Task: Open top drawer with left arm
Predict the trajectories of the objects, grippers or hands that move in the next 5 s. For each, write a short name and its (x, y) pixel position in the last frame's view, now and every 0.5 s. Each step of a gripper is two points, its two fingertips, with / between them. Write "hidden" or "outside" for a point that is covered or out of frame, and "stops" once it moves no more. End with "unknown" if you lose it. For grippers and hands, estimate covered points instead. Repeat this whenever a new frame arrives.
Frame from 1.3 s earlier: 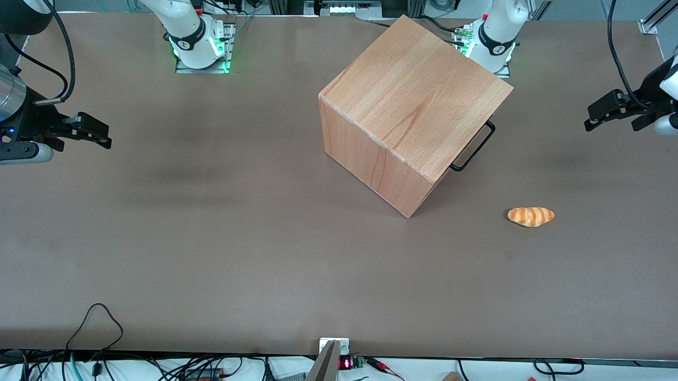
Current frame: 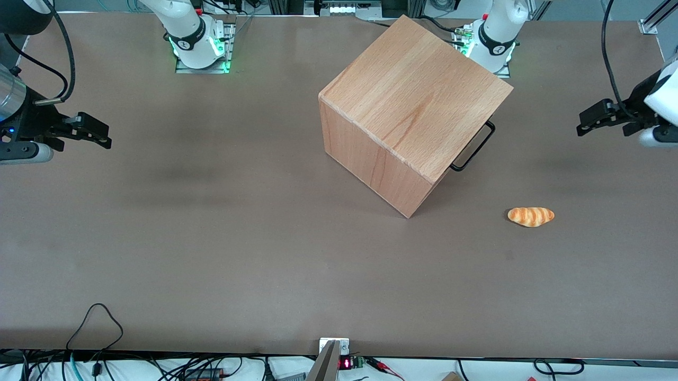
wooden drawer with black handle: (426, 124) (426, 124) (426, 124) (426, 124) (426, 124) (426, 124) (426, 124) (433, 129) (463, 150) (496, 171) (499, 173)
right gripper: (577, 133)/(581, 116) (533, 141)/(536, 125) (500, 145)/(504, 130) (484, 144)/(488, 129) (477, 145)/(482, 131) (473, 147)/(478, 133) (470, 151)/(475, 138) (475, 160)/(480, 148) (505, 181)/(510, 168) (540, 201)/(545, 187) (544, 205)/(549, 190)

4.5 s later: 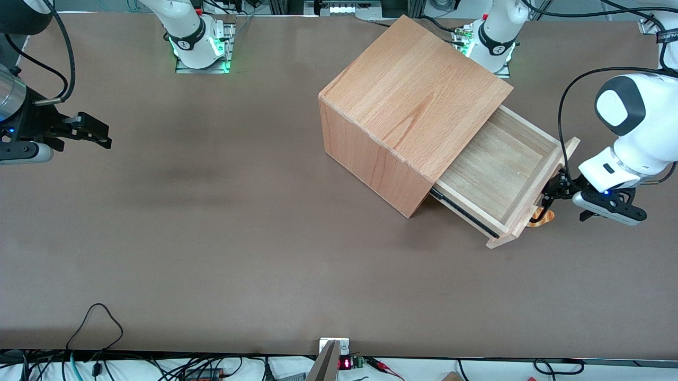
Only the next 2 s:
right gripper: (540, 201)/(546, 187) (544, 205)/(549, 190) (556, 187)/(560, 172) (577, 162)/(580, 145) (587, 148)/(590, 130)

